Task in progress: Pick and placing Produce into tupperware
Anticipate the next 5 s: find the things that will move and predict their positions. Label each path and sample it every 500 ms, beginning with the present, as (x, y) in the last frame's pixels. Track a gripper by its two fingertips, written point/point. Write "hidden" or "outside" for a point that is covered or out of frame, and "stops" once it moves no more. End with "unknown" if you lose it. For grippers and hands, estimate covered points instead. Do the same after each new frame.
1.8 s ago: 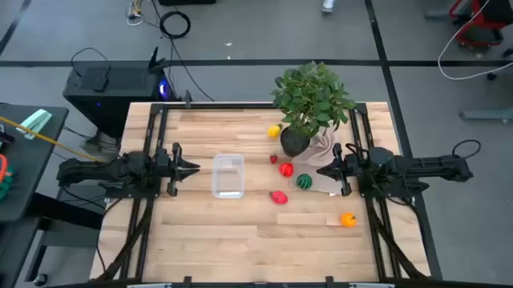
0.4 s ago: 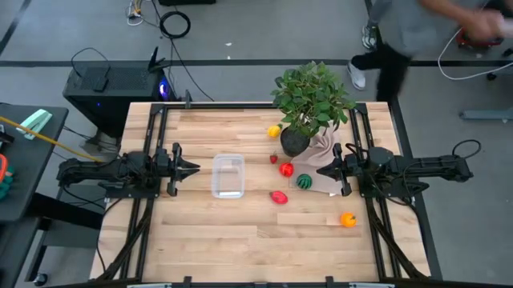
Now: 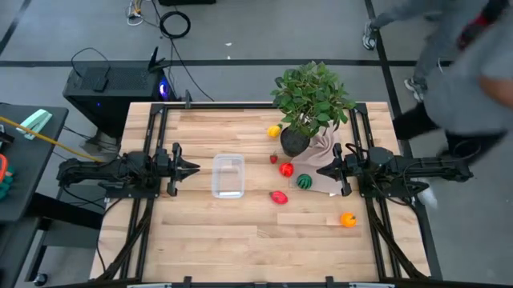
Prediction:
robot's left gripper: (200, 167)/(199, 170) (200, 167)/(199, 170) (200, 167)/(200, 170) (200, 167)/(199, 170) (200, 167)/(199, 170) (200, 167)/(200, 170) (199, 166)/(199, 169) (189, 155)/(188, 158) (173, 139)/(172, 142) (201, 144)/(200, 145) (212, 156)/(212, 157)
robot's right gripper: (316, 171)/(316, 170) (316, 171)/(316, 170) (316, 171)/(316, 170) (316, 171)/(316, 170) (316, 171)/(316, 170) (316, 171)/(316, 170) (316, 171)/(316, 170) (322, 161)/(322, 161) (348, 136)/(348, 135) (340, 116)/(339, 116) (326, 151)/(326, 150)

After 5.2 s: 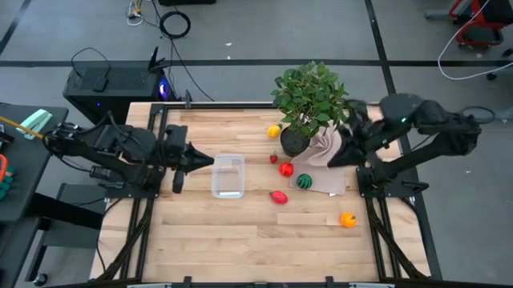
robot's right gripper: (327, 170)/(327, 170) (330, 207)/(327, 202) (346, 215)/(344, 206) (359, 236)/(358, 225) (361, 233)/(361, 219) (352, 227)/(351, 207) (349, 230)/(348, 210) (348, 230)/(347, 211) (348, 227)/(347, 214) (349, 231)/(347, 217) (344, 221)/(342, 206)

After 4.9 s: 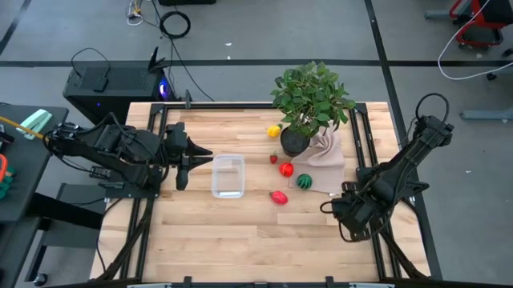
orange toy pepper: hidden hidden hidden hidden (240, 188) (224, 178) (215, 178) (220, 175) (226, 176) (228, 179) (229, 181)
robot's left gripper: (212, 152)/(212, 158) (211, 153)/(212, 158) (210, 153)/(211, 159) (186, 141)/(186, 147) (156, 129)/(156, 135) (162, 134)/(162, 140) stops
robot's right gripper: (345, 225)/(343, 209) (332, 217)/(328, 200) (301, 210)/(296, 193) (264, 209)/(262, 192) (237, 197)/(238, 181) (222, 186)/(224, 171) (207, 185)/(210, 171) (217, 183)/(220, 170) (229, 185)/(231, 172) (230, 189)/(232, 177) (231, 194)/(233, 180)

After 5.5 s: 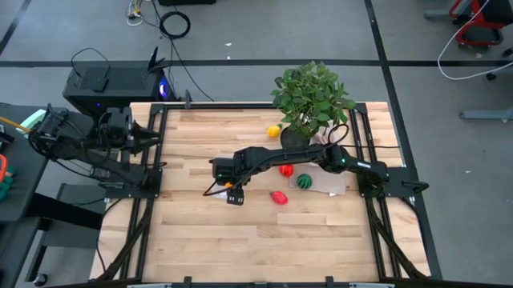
robot's right gripper: (232, 194)/(234, 180) (232, 194)/(234, 179) (236, 191)/(239, 175) (258, 202)/(261, 186) (235, 201)/(237, 184) (183, 186)/(187, 173) (182, 144)/(182, 133) (229, 112)/(221, 105) (223, 157)/(222, 149) (251, 178)/(251, 171) (259, 190)/(258, 180)

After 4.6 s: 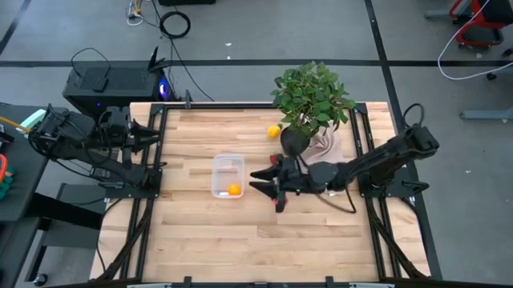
pink-red toy fruit: (279, 197) hidden (279, 197) (279, 197) (279, 197) (279, 197) (279, 197) (279, 196) (276, 192) (271, 186) (266, 180)
robot's right gripper: (248, 182)/(249, 174) (266, 195)/(266, 184) (274, 206)/(273, 191) (276, 209)/(276, 192) (276, 206)/(277, 190) (281, 206)/(283, 191) (277, 206)/(279, 192) (277, 205)/(279, 193) (277, 202)/(279, 190) (275, 193)/(277, 180) (273, 193)/(275, 180)

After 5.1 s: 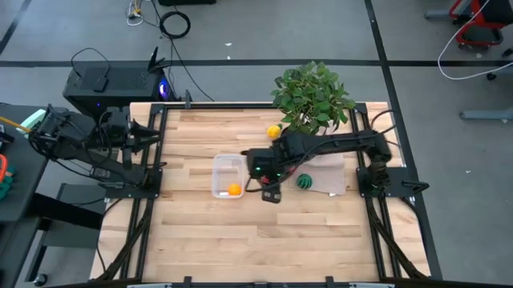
pink-red toy fruit: (265, 178) (240, 175) (219, 180) (217, 179) (216, 179) (216, 181) (217, 182) (220, 183) (223, 186) stops
robot's left gripper: (161, 133)/(162, 139) (161, 133)/(162, 139) (161, 134)/(162, 139) (161, 134)/(162, 139) (161, 134)/(162, 139) (161, 134)/(162, 139) (161, 134)/(162, 139) (161, 139)/(162, 145) (157, 157)/(156, 162) (160, 156)/(160, 161) (161, 153)/(161, 159)
robot's right gripper: (265, 191)/(267, 178) (239, 187)/(241, 174) (216, 187)/(219, 175) (214, 186)/(218, 175) (214, 185)/(218, 174) (213, 188)/(218, 177) (214, 190)/(219, 178) (215, 189)/(219, 177) (217, 191)/(221, 179) (239, 184)/(242, 171) (265, 194)/(269, 180)

